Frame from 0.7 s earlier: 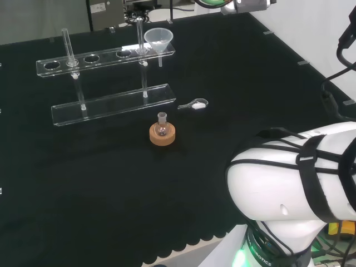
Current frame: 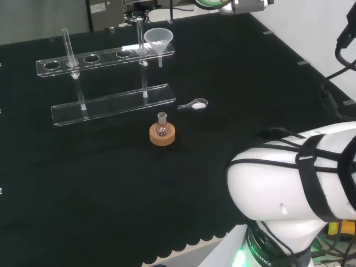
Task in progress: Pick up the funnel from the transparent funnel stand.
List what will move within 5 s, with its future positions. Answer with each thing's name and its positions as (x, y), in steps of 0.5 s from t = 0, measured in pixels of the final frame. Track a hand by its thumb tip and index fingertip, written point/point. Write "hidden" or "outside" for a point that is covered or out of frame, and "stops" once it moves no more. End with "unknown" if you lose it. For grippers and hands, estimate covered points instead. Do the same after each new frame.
robot hand: outside outside outside outside outside outside (149, 45)/(157, 29) (151, 47)/(158, 31) (149, 50)/(158, 34) (149, 52)/(157, 36) (154, 50)/(157, 37)

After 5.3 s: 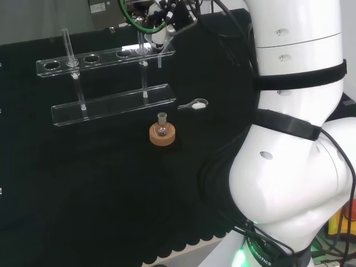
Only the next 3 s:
translucent plastic funnel: (159, 42) (159, 42) (159, 42) (159, 42) (159, 42) (161, 37) (161, 22)
robot hand: (157, 48)/(157, 37) (158, 48)/(157, 37) (158, 50)/(157, 39) (159, 52)/(158, 40) (159, 52)/(159, 40) (160, 48)/(160, 35) (161, 33)/(161, 21)

